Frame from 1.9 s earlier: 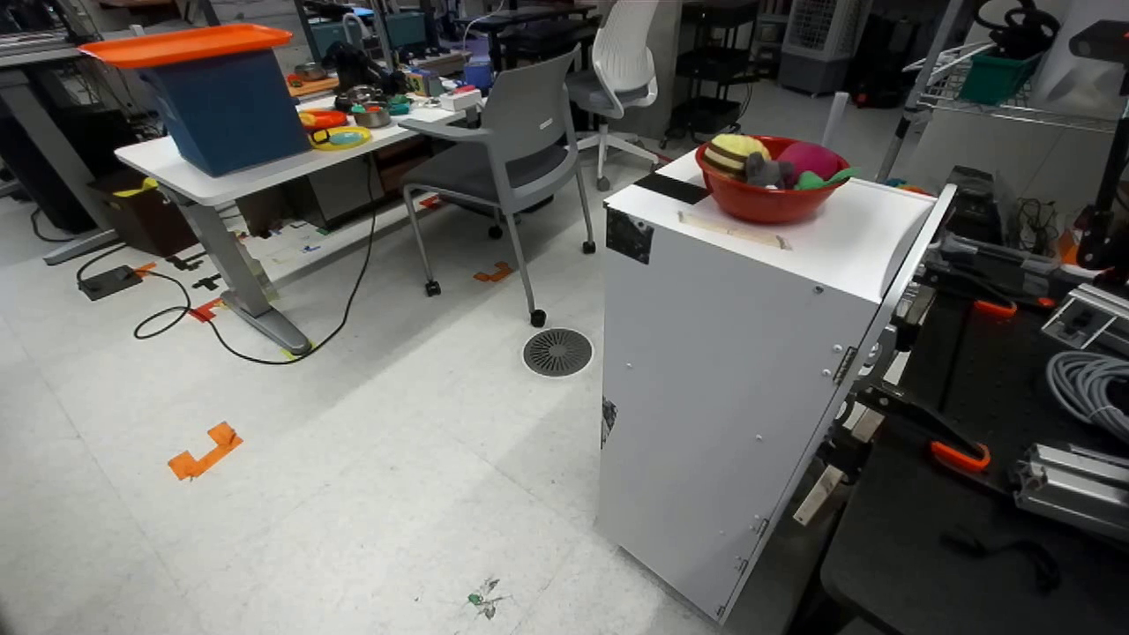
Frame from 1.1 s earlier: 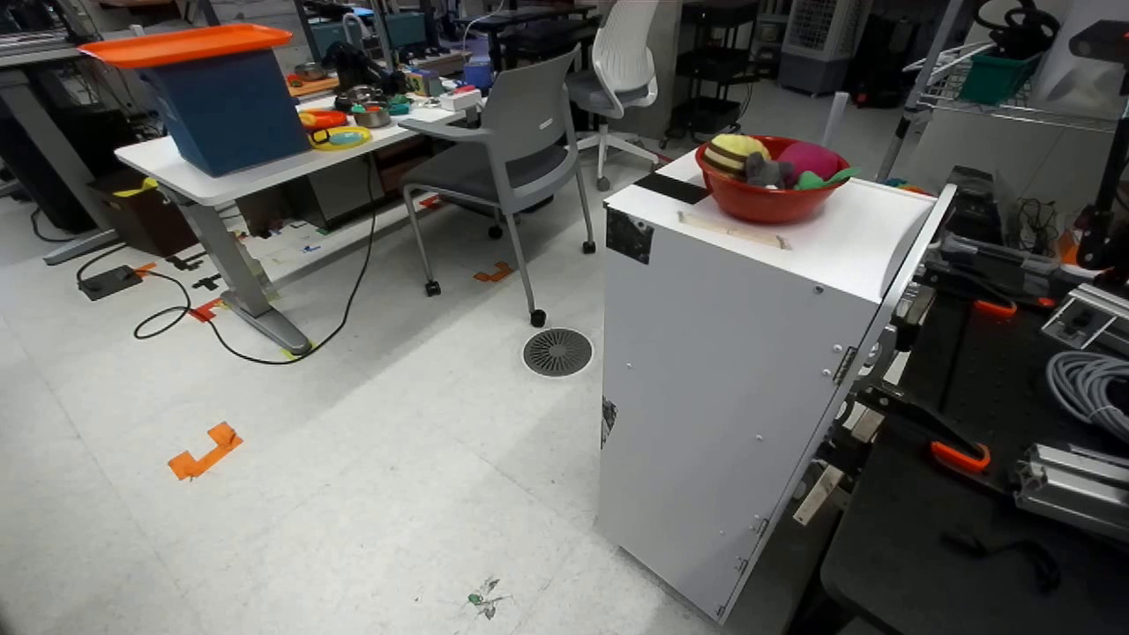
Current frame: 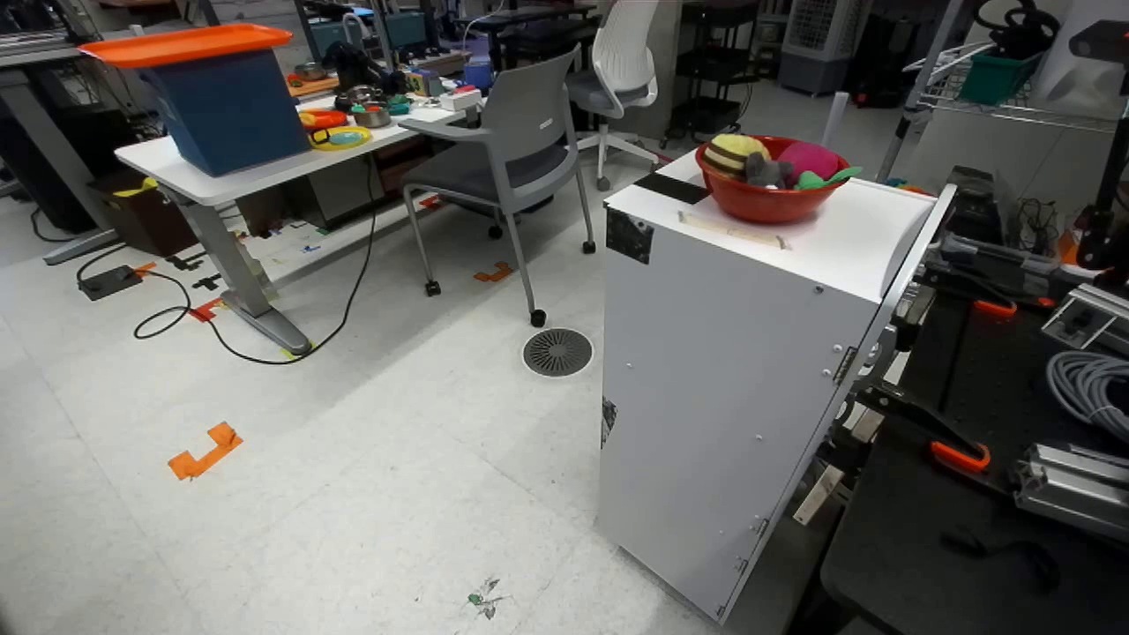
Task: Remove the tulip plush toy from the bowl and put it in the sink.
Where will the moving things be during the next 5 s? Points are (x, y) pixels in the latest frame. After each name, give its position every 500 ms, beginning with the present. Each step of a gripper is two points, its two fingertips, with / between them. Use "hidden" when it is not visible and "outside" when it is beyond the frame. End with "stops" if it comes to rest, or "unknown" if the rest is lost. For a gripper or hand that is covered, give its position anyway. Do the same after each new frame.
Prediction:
black robot gripper: outside (794, 19)/(859, 9) (794, 25)/(859, 14) (794, 25)/(859, 14) (799, 47)/(860, 37) (804, 71)/(861, 61) (810, 95)/(863, 85) (801, 103)/(850, 94) (771, 116)/(819, 109) (769, 139)/(815, 130) (768, 162)/(811, 151)

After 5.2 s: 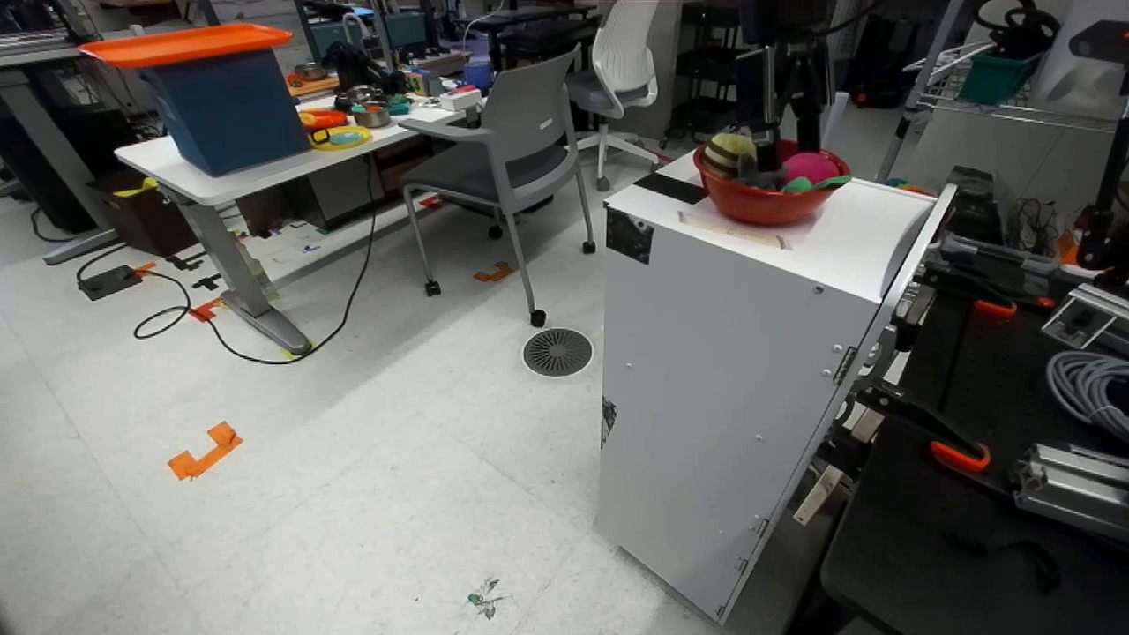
black robot gripper: (767, 171)/(810, 159) (769, 173)/(811, 160) (780, 176)/(806, 166) (792, 169)/(799, 164) (794, 168)/(801, 162) (784, 161)/(810, 148) (774, 155)/(819, 134) (766, 160)/(809, 139) (763, 171)/(802, 150) (767, 176)/(796, 160) (774, 180)/(790, 168)

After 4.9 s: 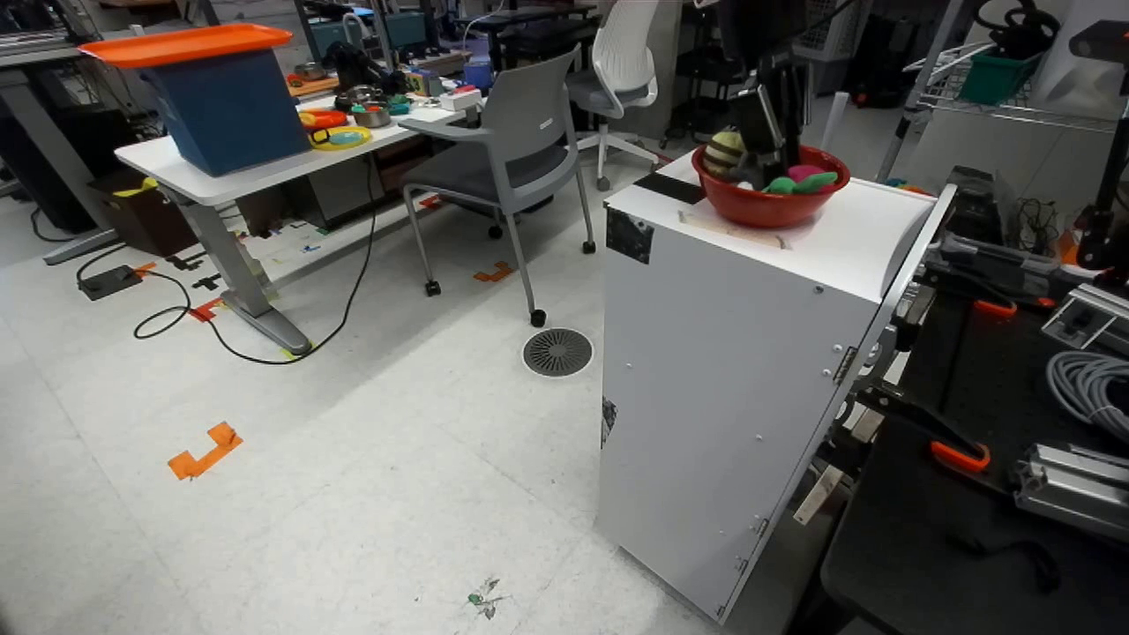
pink and green tulip plush toy: (803, 178) (799, 177) (792, 146) (788, 114) (834, 98) (879, 82) (907, 68) (909, 59) (911, 49) (915, 37) (920, 26)
grey plush toy: (751, 175) (756, 171) (747, 135) (741, 98) (789, 80) (837, 62) (868, 48) (872, 39) (876, 30) (881, 19) (885, 10)
black robot gripper: (773, 180)/(790, 168) (779, 178)/(789, 169) (777, 141)/(787, 132) (778, 103)/(788, 94) (825, 86)/(836, 78) (873, 69)/(883, 61) (902, 55)/(912, 48) (903, 46)/(914, 39) (904, 38)/(915, 31) (907, 27)/(918, 20) (911, 15)/(922, 8)

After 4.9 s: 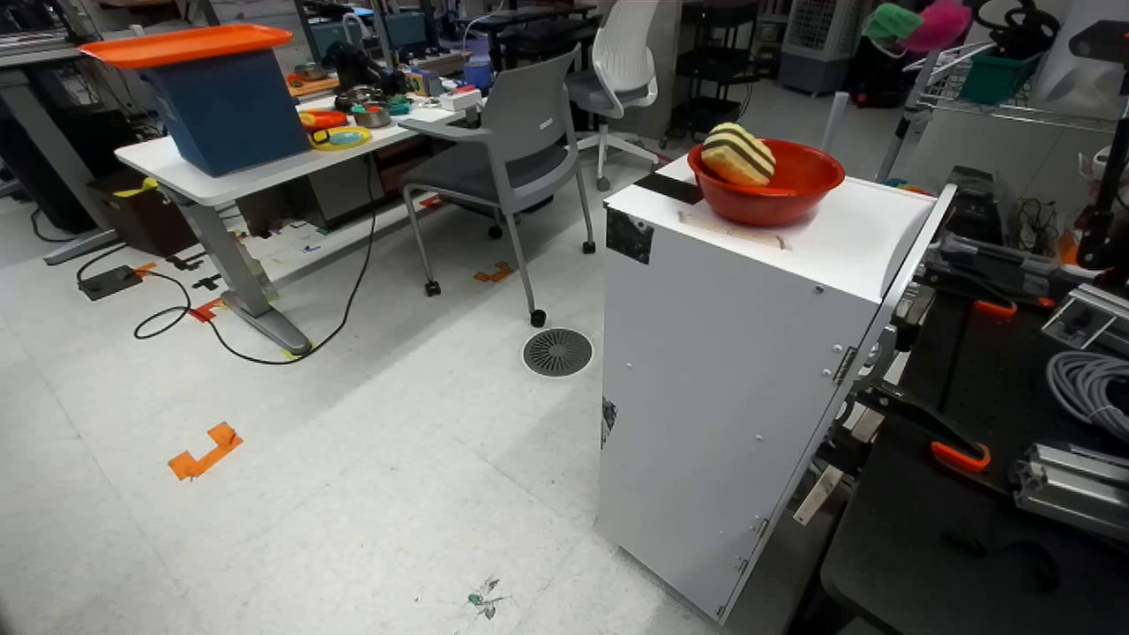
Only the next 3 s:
pink and green tulip plush toy: (921, 25) (916, 35) (906, 107) hidden hidden hidden hidden
black robot gripper: (912, 14)/(923, 7) (907, 24)/(918, 17) (889, 21)/(932, 13) (877, 21)/(934, 12) (867, 23)/(925, 14) (850, 27)/(908, 16) (847, 28)/(905, 18)

